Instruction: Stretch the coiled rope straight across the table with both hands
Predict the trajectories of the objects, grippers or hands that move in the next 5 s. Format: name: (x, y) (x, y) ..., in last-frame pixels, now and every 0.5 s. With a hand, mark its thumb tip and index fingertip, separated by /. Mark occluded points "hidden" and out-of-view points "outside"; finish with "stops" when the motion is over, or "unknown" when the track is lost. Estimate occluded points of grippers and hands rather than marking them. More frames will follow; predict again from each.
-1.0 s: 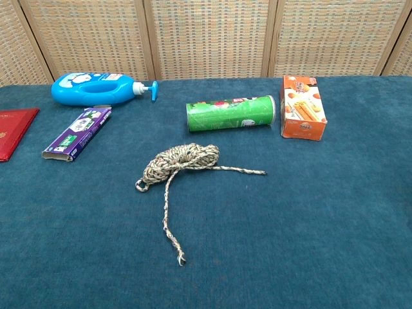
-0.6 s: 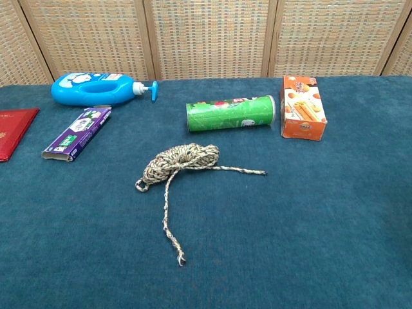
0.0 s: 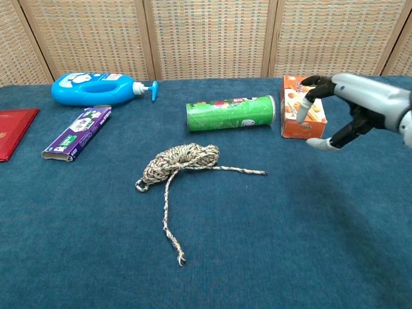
left robot hand: outside outside outside outside outside outside (32, 194)/(91, 107) (140, 215)/(163, 194) (151, 235)/(170, 220) (157, 234)/(174, 221) (159, 235)/(171, 224)
right robot hand: (308, 142)/(299, 122) (265, 167)/(261, 154) (256, 173)/(254, 162) (250, 176)/(249, 168) (250, 170)/(250, 167) (252, 168)/(252, 165) (252, 166)/(251, 163) (250, 165)/(249, 162) (254, 165)/(253, 162) (259, 164)/(259, 160) (261, 164)/(260, 161)

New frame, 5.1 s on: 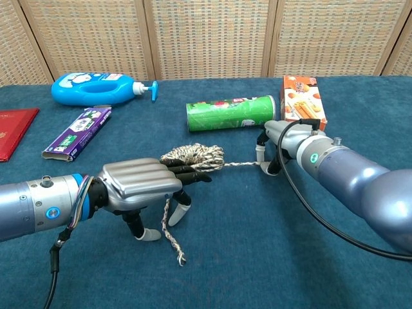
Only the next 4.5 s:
coiled braided rope: (187, 164) (188, 164) (190, 164) (191, 164) (192, 164) (192, 164) (187, 162) (191, 155) (191, 160) (192, 161)
left robot hand: (160, 236)/(171, 225) (161, 235)/(169, 226) (161, 234)/(168, 225) (163, 229)/(168, 222) (166, 223)/(170, 219) (129, 200)/(133, 196) (47, 164)/(50, 159) (16, 156)/(19, 153) (17, 156)/(22, 151) outside
right robot hand: (261, 164)/(261, 162) (262, 165)/(262, 162) (264, 164)/(263, 161) (265, 163)/(264, 160) (266, 162)/(265, 159) (272, 151)/(271, 148) (306, 132)/(305, 129) (342, 128)/(342, 126) (340, 138)/(334, 119) (353, 125)/(341, 59)

